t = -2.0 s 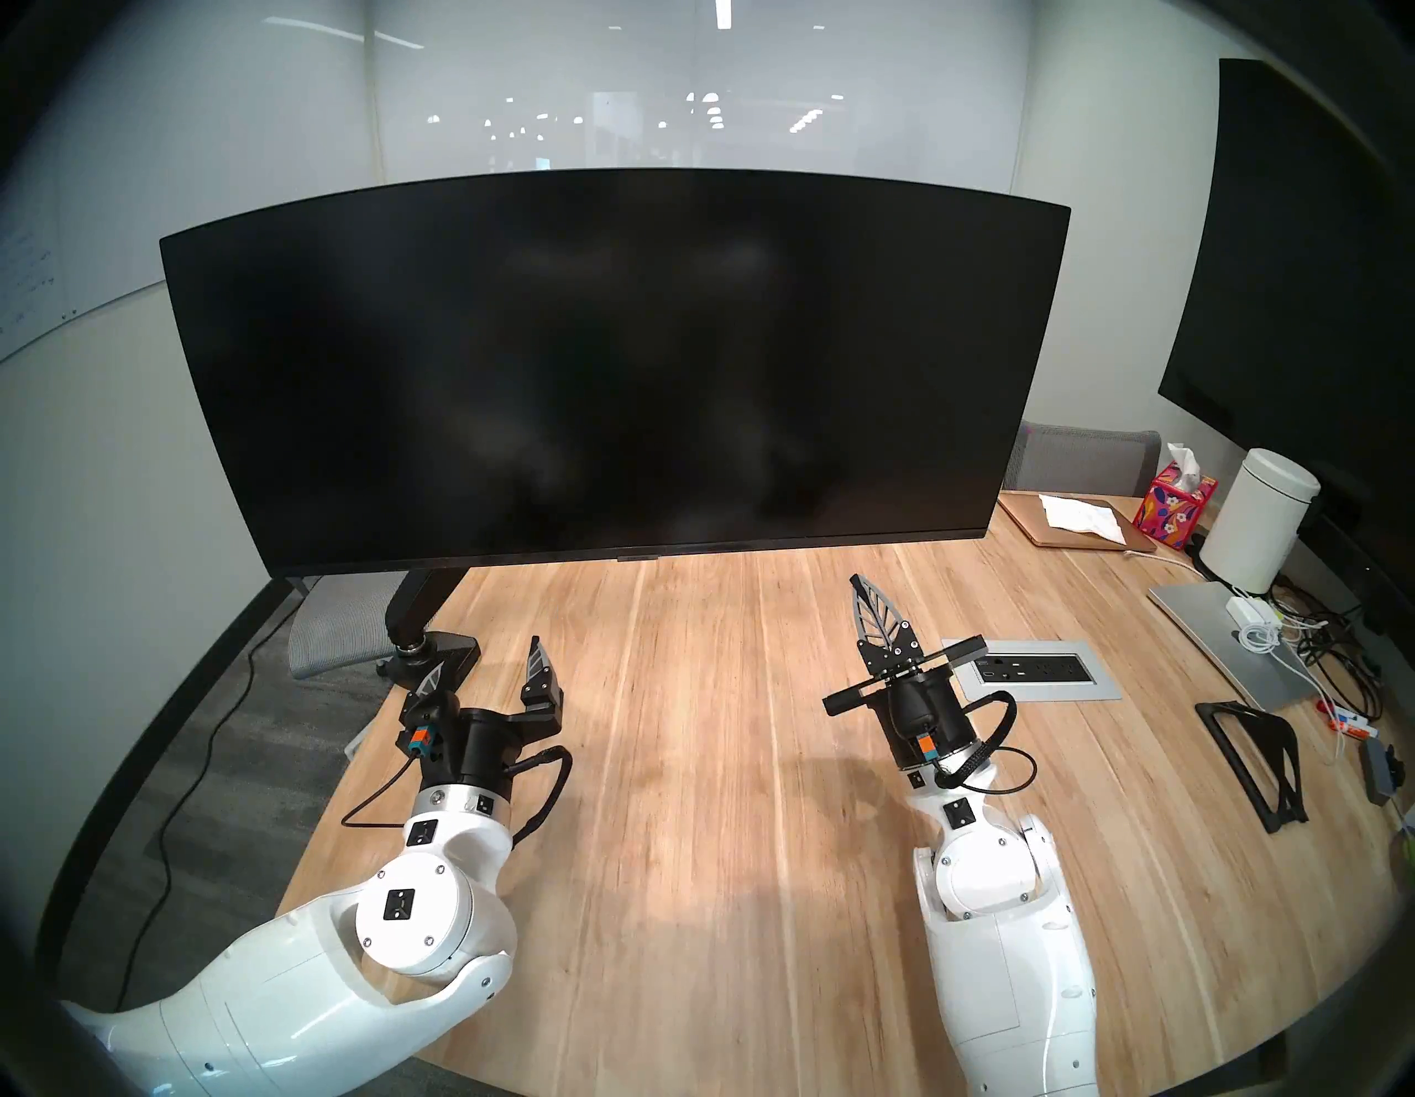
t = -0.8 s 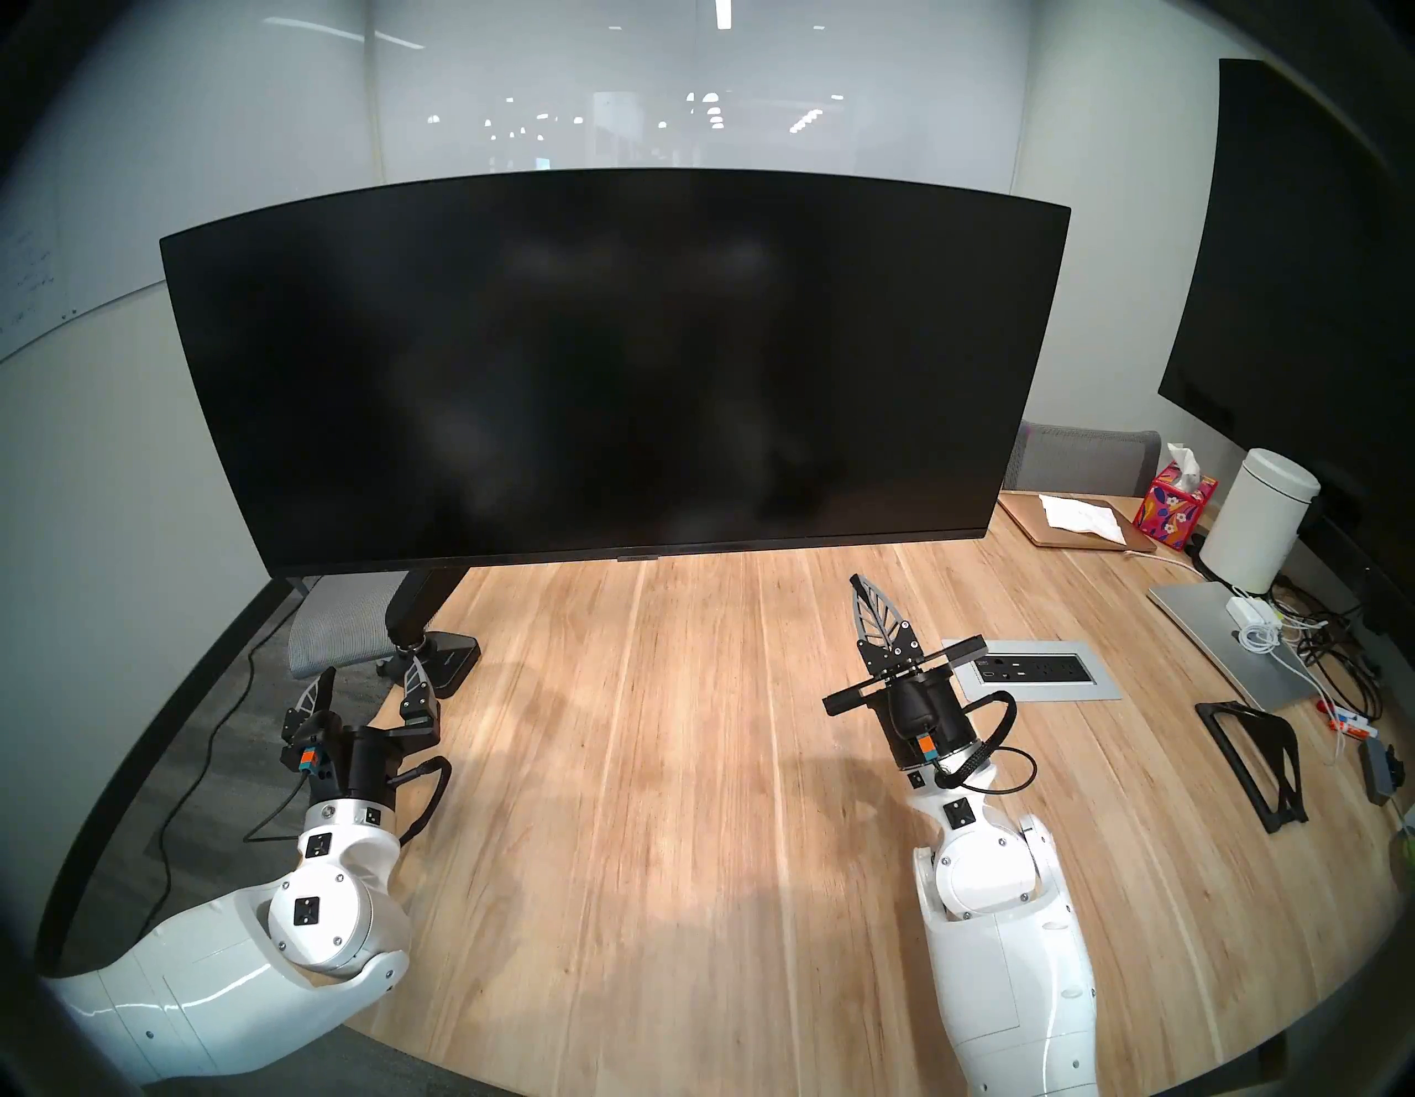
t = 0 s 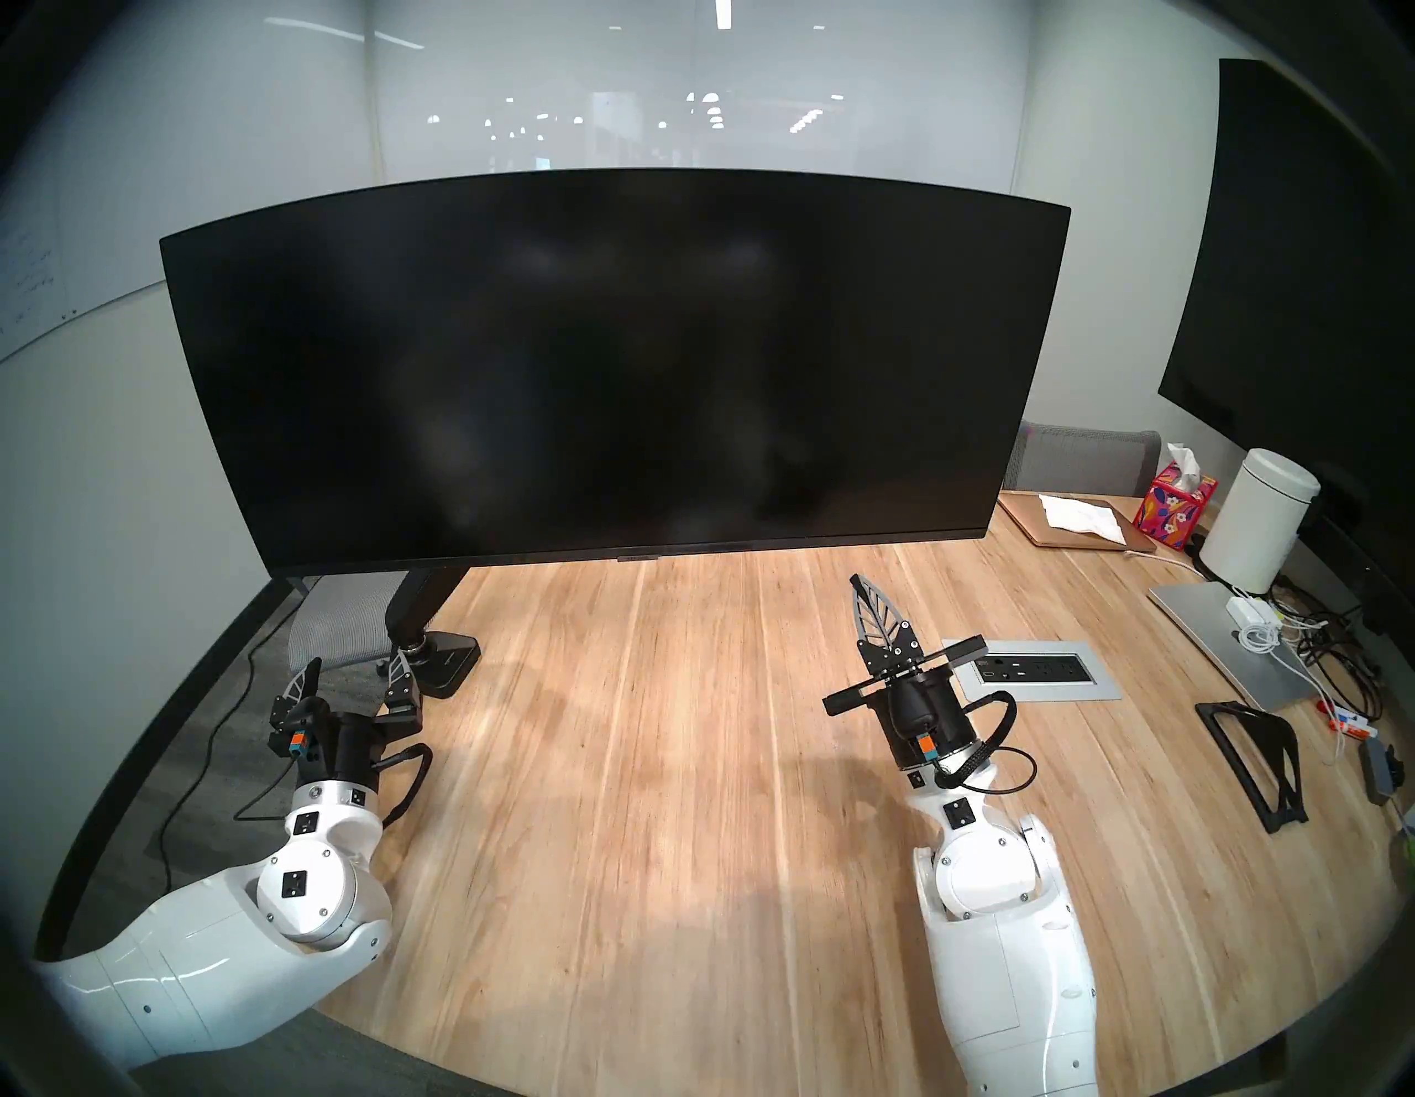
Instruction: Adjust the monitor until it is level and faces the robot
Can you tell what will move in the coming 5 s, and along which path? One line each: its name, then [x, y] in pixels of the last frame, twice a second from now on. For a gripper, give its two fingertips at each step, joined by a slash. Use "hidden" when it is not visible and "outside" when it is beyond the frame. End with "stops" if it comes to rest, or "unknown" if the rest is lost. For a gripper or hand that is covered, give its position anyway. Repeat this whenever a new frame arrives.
robot's left gripper: [321, 657]/[392, 643] [320, 652]/[390, 638] [324, 637]/[394, 624] [324, 622]/[394, 610] [320, 613]/[390, 601] [317, 600]/[386, 589] [325, 594]/[394, 585] [327, 582]/[397, 574] [325, 570]/[395, 563] stops

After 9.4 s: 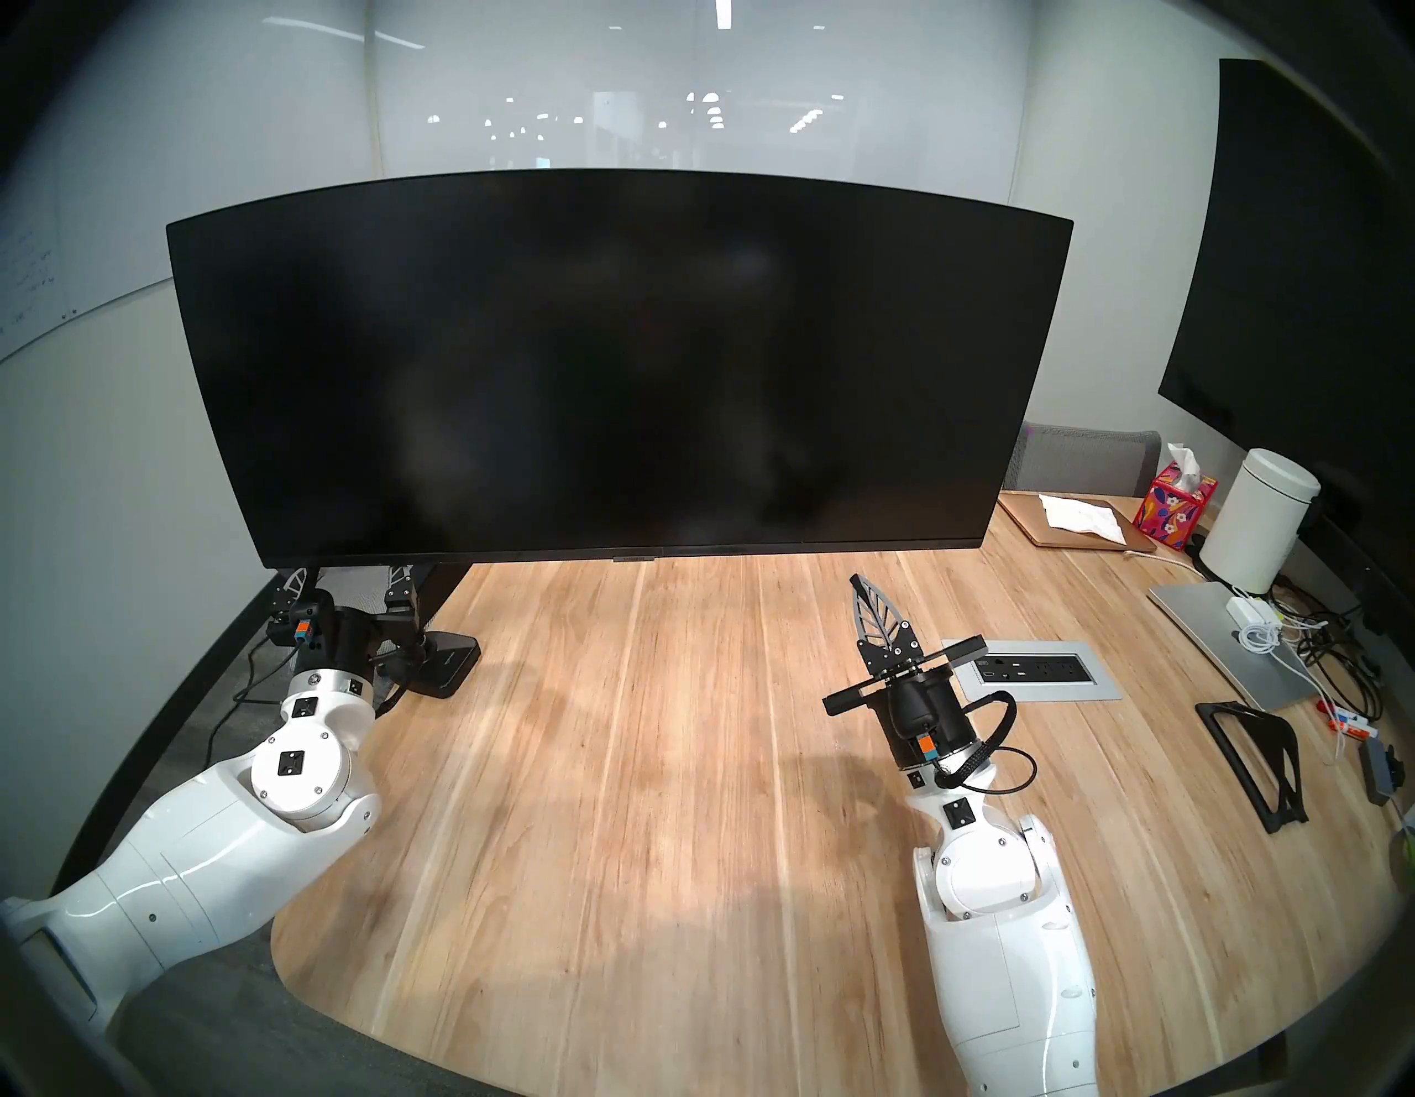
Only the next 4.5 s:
robot's left gripper: [319, 552]/[391, 545] [319, 551]/[391, 544] [320, 552]/[391, 544] [321, 553]/[392, 545] [322, 553]/[393, 545] [327, 557]/[397, 550] [344, 570]/[414, 565] [377, 635]/[449, 633] [382, 651]/[463, 661] [385, 670]/[475, 696]

